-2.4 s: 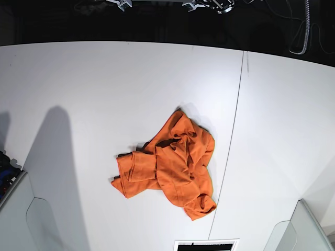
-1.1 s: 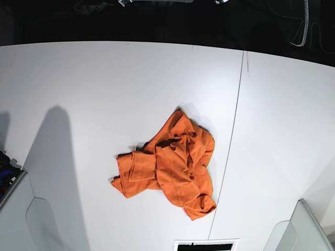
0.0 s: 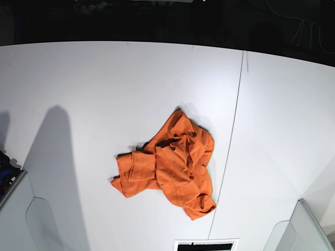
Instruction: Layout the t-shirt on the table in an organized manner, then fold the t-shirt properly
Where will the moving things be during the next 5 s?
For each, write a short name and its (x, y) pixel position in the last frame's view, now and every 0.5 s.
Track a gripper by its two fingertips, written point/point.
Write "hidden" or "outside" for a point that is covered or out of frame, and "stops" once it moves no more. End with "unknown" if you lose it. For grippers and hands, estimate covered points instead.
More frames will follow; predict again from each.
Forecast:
orange t-shirt: (173, 165) (173, 165) (174, 165) (175, 165) (176, 165) (181, 163) (186, 161) (188, 160) (201, 147) (216, 131) (217, 117)
robot's left gripper: outside (235, 44)/(224, 35) (235, 120)/(217, 107) (208, 148)/(193, 139) (201, 141)/(188, 135) (213, 153)/(212, 153) (215, 150)/(215, 149) (214, 133)/(213, 133) (223, 138)/(222, 137) (268, 176)/(267, 175) (224, 157)/(223, 156)
robot's right gripper: outside (123, 42)/(115, 51) (136, 128)/(119, 136) (135, 162)/(119, 166) (140, 163)/(134, 165) (128, 187)/(128, 187) (145, 169)/(136, 172) (171, 142)/(160, 149) (156, 176)/(155, 177) (93, 207)/(93, 207) (85, 150)/(85, 150)

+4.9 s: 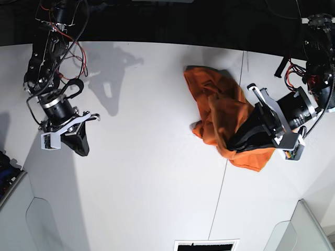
orange t-shirt: (228, 118) (201, 122) (187, 131) (177, 137) (178, 136) (172, 142) (174, 145) (180, 142) (181, 141) (172, 139) (165, 133)
robot's left gripper: (229, 149)/(228, 148) (220, 220)/(203, 200) (210, 185)/(197, 173) (225, 152)/(213, 145) (212, 155)/(211, 154) (246, 179)/(245, 178) (239, 146)/(229, 135) (251, 117)/(240, 107) (245, 113)/(244, 112) (284, 150)/(283, 150) (251, 122)/(247, 119)
robot's right gripper: (82, 160)/(81, 160) (98, 125)/(89, 125) (110, 119)/(94, 120) (139, 126)/(123, 127) (136, 123)/(135, 123) (80, 139)/(74, 139) (92, 127)/(76, 125) (101, 103)/(86, 101) (89, 114)/(89, 114) (39, 145)/(39, 145) (54, 133)/(34, 131)

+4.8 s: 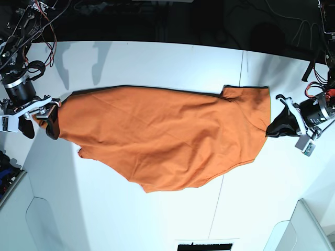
orange t-shirt: (165, 133) (165, 133) (165, 134) (165, 136) (165, 136) (166, 136) (167, 136) (167, 136) (167, 136) (163, 135) (156, 130)
robot's left gripper: (265, 135)/(264, 134) (253, 130)/(242, 122) (243, 152)/(231, 146) (235, 144)/(233, 143) (235, 144)/(233, 143) (233, 139)/(231, 138) (233, 150)/(231, 149) (231, 137)/(230, 135) (232, 138)/(230, 136) (239, 137)/(237, 136) (241, 140)/(239, 139)
robot's right gripper: (51, 141)/(31, 139) (64, 100)/(47, 96) (86, 108)/(70, 104) (79, 108)/(79, 108) (62, 141)/(41, 140) (77, 113)/(60, 109) (100, 113)/(81, 111) (87, 118)/(68, 115) (88, 125)/(87, 125) (59, 107)/(58, 107) (52, 73)/(36, 73)

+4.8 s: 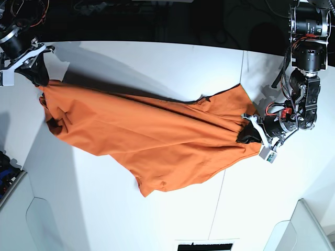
orange t-shirt: (157, 133) (155, 124) (158, 124) (159, 124) (158, 124) (157, 124) (156, 123) (156, 123) (151, 119) (147, 112) (147, 112)
robot's left gripper: (240, 140)/(238, 139) (243, 136)/(241, 135) (190, 113)/(188, 111) (113, 75)/(111, 73) (124, 67)/(123, 65) (156, 70)/(155, 68) (182, 82)/(180, 80) (229, 96)/(227, 94) (236, 85)/(234, 83) (256, 115)/(254, 114) (238, 124)/(236, 122)
robot's right gripper: (40, 88)/(40, 87) (34, 95)/(17, 93) (41, 117)/(27, 113) (53, 116)/(45, 115) (47, 117)/(46, 117) (24, 156)/(13, 155) (60, 152)/(46, 148) (80, 138)/(80, 138) (57, 110)/(57, 110) (65, 94)/(65, 94) (68, 160)/(68, 160)

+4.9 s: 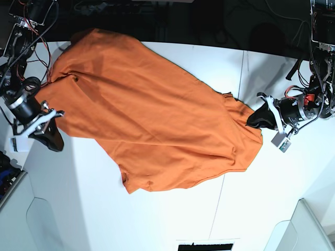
orange t-shirt: (147, 112) (147, 112) (151, 114) (161, 118) (170, 122) (171, 122) (172, 119) (171, 118) (171, 118) (167, 118) (154, 116)
robot's left gripper: (249, 124)/(247, 123) (162, 82)/(161, 80) (162, 67)/(160, 65) (208, 99)/(206, 97) (211, 104)/(210, 102) (214, 102)/(212, 100) (237, 114)/(236, 112) (233, 124)/(231, 121) (231, 126)/(226, 119) (232, 123)/(227, 117) (231, 121)/(227, 114)
robot's right gripper: (57, 149)/(56, 149) (129, 176)/(129, 176) (114, 166)/(114, 166) (96, 148)/(96, 148) (116, 170)/(116, 170) (128, 155)/(128, 155) (102, 142)/(102, 142) (75, 160)/(75, 160) (93, 159)/(79, 157) (100, 159)/(99, 159) (53, 164)/(44, 161)

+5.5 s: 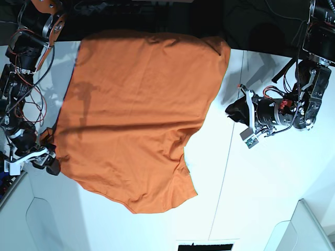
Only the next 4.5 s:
orange t-shirt: (137, 114) (141, 117) (144, 120) (153, 124) (156, 125) (157, 125) (160, 130) (165, 137) (167, 141) (167, 141)
robot's left gripper: (228, 117)/(223, 110) (190, 72)/(187, 68) (206, 103)/(203, 100) (225, 144)/(222, 142) (224, 165)/(221, 163) (227, 117)/(224, 114) (247, 139)/(244, 136) (251, 159)/(248, 156) (241, 132)/(238, 129) (250, 108)/(247, 105)
robot's right gripper: (52, 177)/(40, 171) (99, 163)/(98, 163) (85, 153)/(85, 153) (90, 143)/(90, 143) (74, 143)/(73, 144) (66, 147)/(66, 147) (67, 141)/(67, 141) (61, 148)/(61, 148) (44, 125)/(44, 125) (62, 107)/(62, 107)

